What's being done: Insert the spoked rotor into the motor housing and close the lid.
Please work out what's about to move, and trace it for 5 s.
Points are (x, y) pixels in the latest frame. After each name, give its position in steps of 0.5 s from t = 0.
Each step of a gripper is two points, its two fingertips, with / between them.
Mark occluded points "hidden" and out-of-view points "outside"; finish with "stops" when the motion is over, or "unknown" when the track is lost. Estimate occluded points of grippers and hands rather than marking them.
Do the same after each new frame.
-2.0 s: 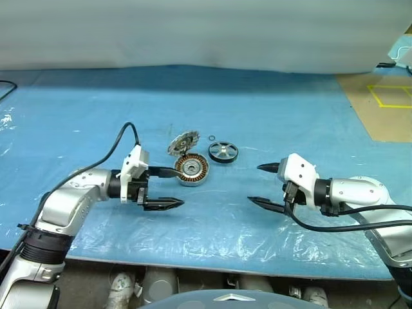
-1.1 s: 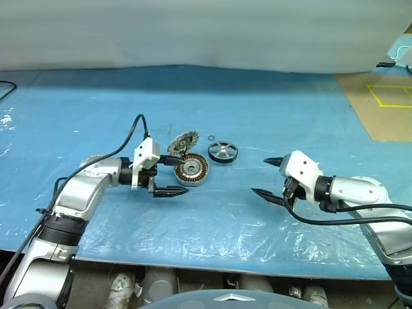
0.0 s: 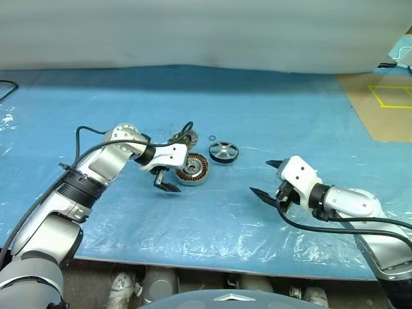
motor housing with copper coils: (192, 169) (201, 169) (200, 169) (200, 169) (199, 170) (191, 175) (178, 183) (174, 189) (177, 194) (175, 189) (173, 186)
finned metal motor lid: (183, 143) (192, 142) (190, 142) (189, 142) (190, 143) (184, 149) (172, 156) (169, 159) (173, 162) (170, 158) (170, 156)
left gripper: (187, 166)/(182, 191) (195, 170)/(191, 197) (199, 169)/(195, 195) (199, 169)/(194, 196) (198, 173)/(194, 189) (190, 178)/(184, 192) (177, 184)/(168, 199) (173, 188)/(162, 203) (174, 192)/(164, 208) (172, 187)/(163, 202) (171, 182)/(162, 199)

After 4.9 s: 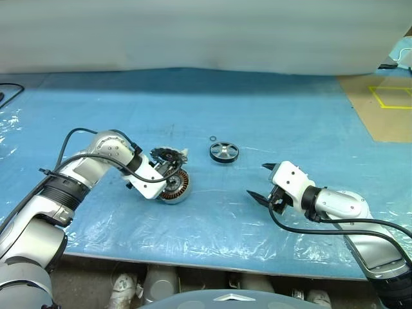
finned metal motor lid: (169, 156) (174, 156) (179, 157) (180, 158) (176, 158) (173, 165) (171, 167) (171, 165) (171, 165) (173, 160) (171, 162)
left gripper: (170, 184)/(162, 200) (173, 173)/(164, 195) (177, 161)/(166, 190) (176, 130)/(179, 156) (174, 138)/(178, 163) (177, 155)/(180, 183) (163, 146)/(166, 173) (162, 165)/(163, 195) (179, 177)/(180, 209) (187, 157)/(188, 186) (187, 171)/(185, 203)
right gripper: (261, 165)/(247, 191) (262, 157)/(245, 181) (262, 149)/(244, 172) (251, 132)/(235, 155) (230, 119)/(223, 144) (225, 128)/(224, 152) (222, 127)/(222, 151) (222, 127)/(221, 151) (219, 130)/(218, 154) (220, 135)/(219, 159) (222, 133)/(219, 158)

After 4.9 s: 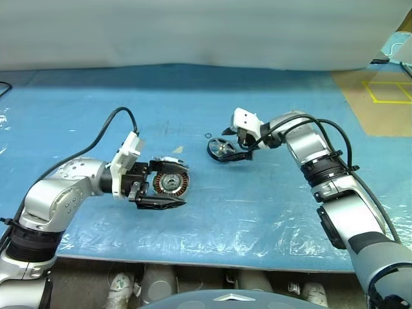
spoked rotor: (221, 150) (221, 150) (221, 151) (220, 150) (215, 149) (236, 168) (257, 181) (264, 188) (261, 187) stops
left gripper: (189, 169)/(187, 202) (178, 177)/(178, 209) (178, 178)/(180, 209) (180, 177)/(181, 208) (181, 177)/(182, 208) (181, 178)/(182, 210) (181, 179)/(181, 210) (182, 180)/(181, 211) (182, 179)/(181, 211) (179, 179)/(180, 210) (175, 179)/(178, 210)
right gripper: (221, 134)/(219, 159) (222, 131)/(221, 154) (221, 137)/(222, 160) (221, 141)/(222, 153) (220, 145)/(219, 150) (242, 165)/(242, 169) (261, 178)/(261, 182) (270, 180)/(270, 190) (252, 149)/(248, 162) (226, 128)/(219, 135) (208, 132)/(204, 139)

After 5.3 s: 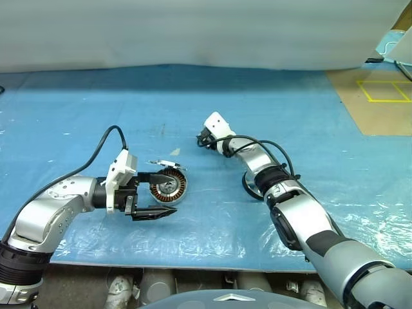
left gripper: (175, 179)/(178, 210) (176, 179)/(179, 210) (176, 181)/(178, 212) (175, 181)/(177, 212) (176, 180)/(178, 211) (176, 180)/(179, 211) (176, 181)/(178, 213) (170, 186)/(173, 219) (151, 184)/(160, 213) (132, 176)/(145, 200) (136, 173)/(149, 197)
right gripper: (203, 133)/(202, 141) (202, 133)/(202, 143) (201, 134)/(201, 146) (204, 137)/(205, 150) (202, 142)/(202, 148) (201, 144)/(202, 149) (210, 143)/(210, 146) (220, 151)/(220, 154) (207, 177)/(206, 182) (187, 181)/(186, 186) (174, 181)/(174, 186)

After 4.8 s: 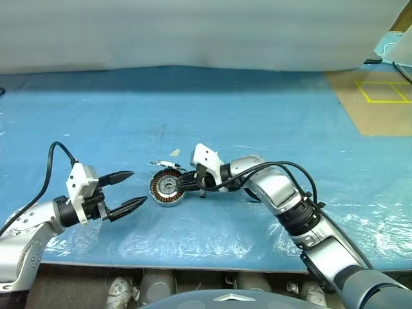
left gripper: (135, 173)/(148, 198) (138, 173)/(150, 197) (140, 175)/(152, 199) (142, 178)/(153, 202) (142, 179)/(153, 204) (142, 179)/(153, 204) (142, 180)/(153, 204) (143, 180)/(154, 205) (144, 180)/(154, 204) (144, 180)/(154, 204) (145, 173)/(155, 198)
right gripper: (177, 180)/(176, 186) (169, 182)/(168, 187) (165, 183)/(164, 187) (165, 183)/(165, 186) (165, 183)/(165, 186) (165, 183)/(164, 187) (164, 183)/(164, 187) (164, 184)/(164, 188) (165, 169)/(162, 193) (173, 168)/(167, 188) (173, 174)/(171, 181)

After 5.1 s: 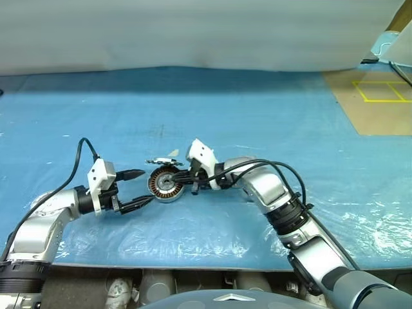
left gripper: (145, 172)/(155, 196) (147, 171)/(157, 195) (152, 171)/(161, 196) (162, 172)/(170, 198) (178, 173)/(185, 201) (178, 175)/(185, 203) (178, 177)/(185, 205) (178, 177)/(185, 205) (178, 174)/(185, 202) stops
right gripper: (172, 176)/(171, 180) (166, 178)/(165, 182) (185, 175)/(185, 179) (230, 170)/(229, 178) (271, 169)/(270, 192) (264, 172)/(268, 195) (257, 172)/(263, 196) (257, 175)/(259, 182) (257, 178)/(258, 182) (250, 183)/(252, 198) (248, 168)/(250, 181)

